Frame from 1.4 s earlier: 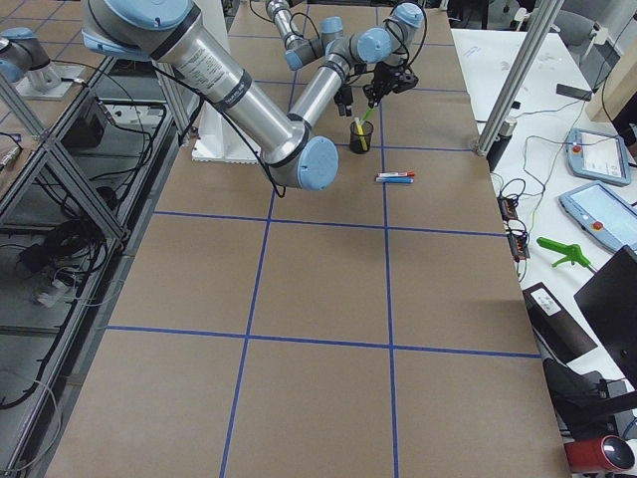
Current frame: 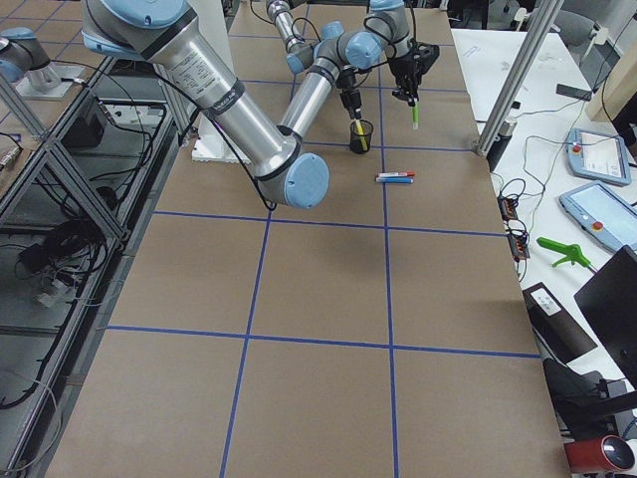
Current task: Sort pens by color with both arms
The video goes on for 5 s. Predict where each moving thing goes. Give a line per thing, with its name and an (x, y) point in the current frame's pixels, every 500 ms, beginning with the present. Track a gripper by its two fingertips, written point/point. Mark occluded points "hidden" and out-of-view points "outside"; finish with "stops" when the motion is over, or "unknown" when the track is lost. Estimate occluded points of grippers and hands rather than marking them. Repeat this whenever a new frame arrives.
green marker pen: (415, 115) (418, 127) (410, 137) (403, 146) (402, 149) (400, 152) (399, 156) (400, 166) hidden hidden hidden
yellow marker pen: (361, 134) (361, 134) (361, 134) (361, 134) hidden hidden hidden (382, 99) (402, 105) (418, 112) (409, 127)
robot's left gripper: (353, 120)/(358, 120) (354, 120)/(358, 121) (355, 121)/(358, 121) (354, 122)/(356, 122) (353, 119)/(355, 119) (353, 110)/(354, 110) (353, 94)/(354, 95) (373, 84)/(375, 84) (399, 86)/(401, 86) (407, 101)/(409, 101) (398, 119)/(399, 120)
robot's right gripper: (416, 105)/(413, 109) (416, 120)/(414, 125) (412, 140)/(409, 145) (401, 143)/(398, 146) (399, 144)/(396, 147) (398, 144)/(395, 148) (400, 140)/(391, 150) (400, 138)/(391, 149) (416, 146)/(404, 158) (421, 177)/(407, 193) (414, 201)/(401, 222)

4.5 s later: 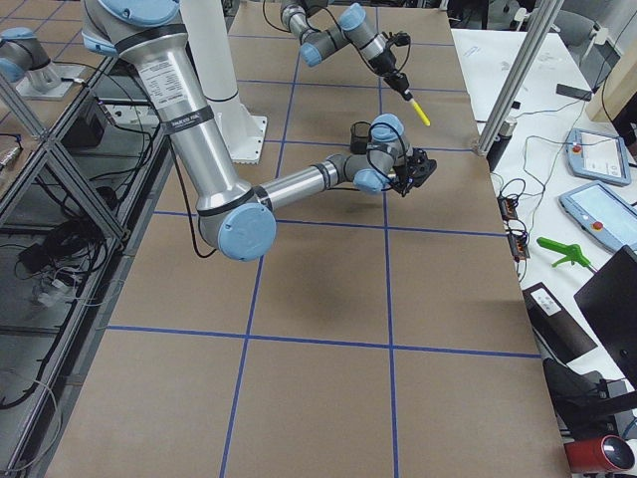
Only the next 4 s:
yellow marker pen: (419, 111) (410, 126) hidden hidden hidden (393, 154) stops
robot's left gripper: (407, 99)/(409, 99) (399, 117)/(400, 118) (397, 123)/(399, 124) (399, 123)/(401, 125) (398, 119)/(403, 125) (399, 100)/(404, 108) (396, 67)/(399, 76) (398, 33)/(400, 45) (404, 11)/(404, 23)
robot's right gripper: (421, 174)/(407, 189) (414, 200)/(401, 220) (401, 195)/(394, 215) (393, 186)/(389, 205) (394, 183)/(390, 202) (393, 179)/(389, 199) (387, 165)/(381, 185) (372, 155)/(365, 175) (375, 190)/(376, 213)

